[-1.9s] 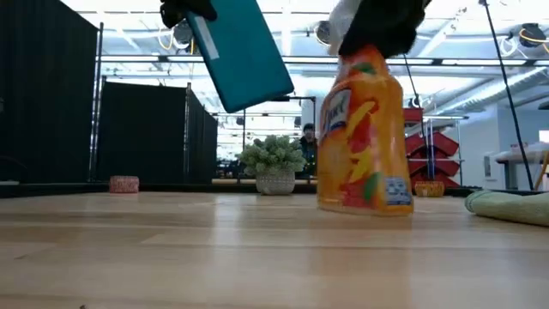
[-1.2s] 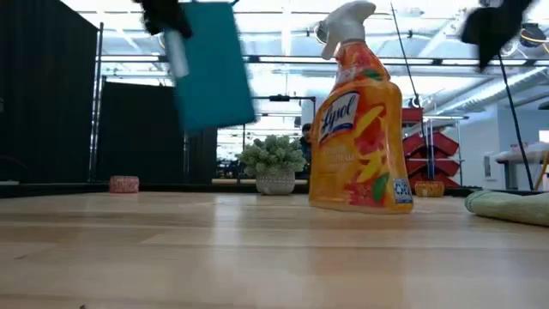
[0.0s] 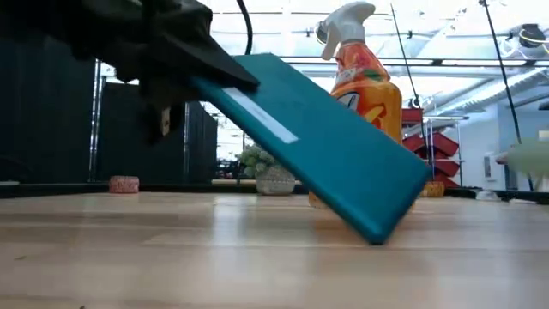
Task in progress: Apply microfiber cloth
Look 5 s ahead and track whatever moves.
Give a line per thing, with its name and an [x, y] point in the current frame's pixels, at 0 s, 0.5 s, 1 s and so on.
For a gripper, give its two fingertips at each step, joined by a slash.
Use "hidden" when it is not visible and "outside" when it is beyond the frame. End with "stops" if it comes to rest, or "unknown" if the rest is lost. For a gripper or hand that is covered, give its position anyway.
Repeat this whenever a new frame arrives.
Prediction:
teal tablet: [313, 144] [313, 125] [315, 129] [316, 133] [319, 125] [323, 110] [325, 110] [328, 113] [331, 117] [335, 108] [338, 95]
light green microfiber cloth: [539, 159] [298, 73] [298, 69] [297, 64] [342, 97] [357, 122] [284, 78] [307, 77] [330, 76] [318, 51] [298, 21]
left gripper: [259, 84]/[249, 94] [262, 67]/[252, 78] [263, 70]/[253, 81] [264, 74]/[254, 85] [268, 68]/[258, 80] [274, 56]/[263, 69] [275, 56]/[265, 69] [277, 58]/[266, 71] [278, 60]/[267, 73] [278, 54]/[268, 67] [276, 46]/[268, 61]
right gripper: outside [328, 19]/[335, 13] [313, 22]/[320, 15] [299, 24]/[305, 16] [346, 62]/[351, 52] [367, 87]/[374, 77] [283, 44]/[291, 36] [303, 44]/[311, 36] [324, 45]/[331, 36] [308, 27]/[316, 22] [284, 4]/[292, 4]

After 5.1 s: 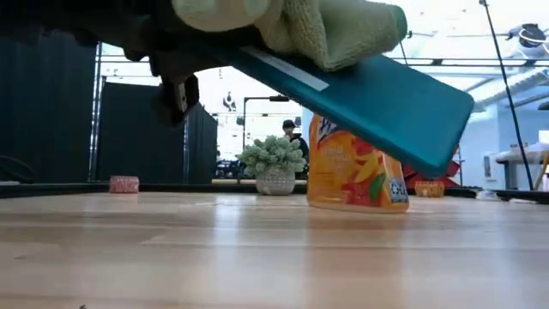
teal tablet: [339, 93] [343, 118] [312, 99] [280, 80] [244, 84] [202, 124] [182, 158] [190, 193] [199, 216] [199, 216] [193, 215]
light green microfiber cloth: [293, 15] [290, 56] [380, 64] [469, 72] [514, 83] [490, 97] [480, 102] [476, 100] [486, 110] [520, 137] [540, 153]
left gripper: [276, 45]/[268, 59] [284, 65]/[274, 78] [246, 41]/[237, 53] [208, 17]/[199, 28] [173, 30]/[169, 34] [143, 98]/[150, 88] [116, 143]/[131, 124] [99, 125]/[132, 111] [97, 76]/[147, 77] [127, 72]/[150, 73] [141, 105]/[150, 103]
right gripper: [279, 0]/[287, 0] [276, 14]/[286, 7] outside outside outside [520, 62]/[528, 56] [519, 60]/[528, 54] [519, 56]/[527, 50] [518, 51]/[527, 45] outside outside

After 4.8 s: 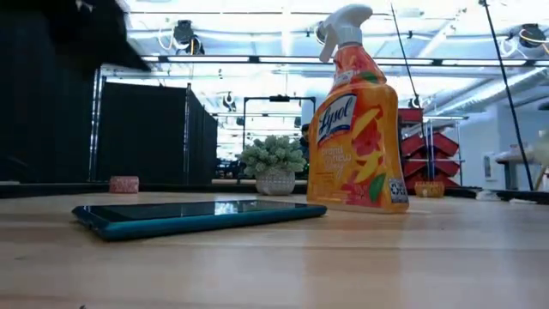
teal tablet: [199, 216] [185, 214] [177, 212] [181, 209] [183, 208] [177, 207] [171, 207] stops
left gripper: [144, 70]/[152, 70] [137, 157]/[147, 152] [145, 198]/[157, 190] [176, 168]/[190, 163] [187, 185]/[199, 182] [176, 205]/[187, 203] [183, 114]/[192, 110] [174, 26]/[181, 22] [138, 25]/[145, 21] [136, 8]/[142, 4] [135, 13]/[141, 8]
right gripper: outside outside [516, 29]/[522, 28] [497, 31]/[503, 33] [492, 31]/[498, 33] [493, 28]/[500, 31] outside outside [428, 8]/[433, 5] [422, 11]/[428, 7] [423, 26]/[428, 22]

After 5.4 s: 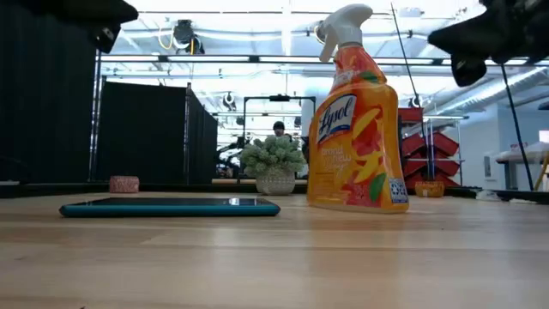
left gripper: [133, 19]/[139, 14] [118, 17]/[124, 12] [138, 85]/[143, 80] [144, 93]/[148, 88] stops
right gripper: [427, 39]/[432, 34] [441, 59]/[446, 55] [442, 56]/[447, 52] [449, 61]/[454, 57] [448, 61]/[453, 57] [448, 61]/[453, 57] [448, 61]/[453, 57] [447, 61]/[452, 57] [444, 64]/[449, 59] stops

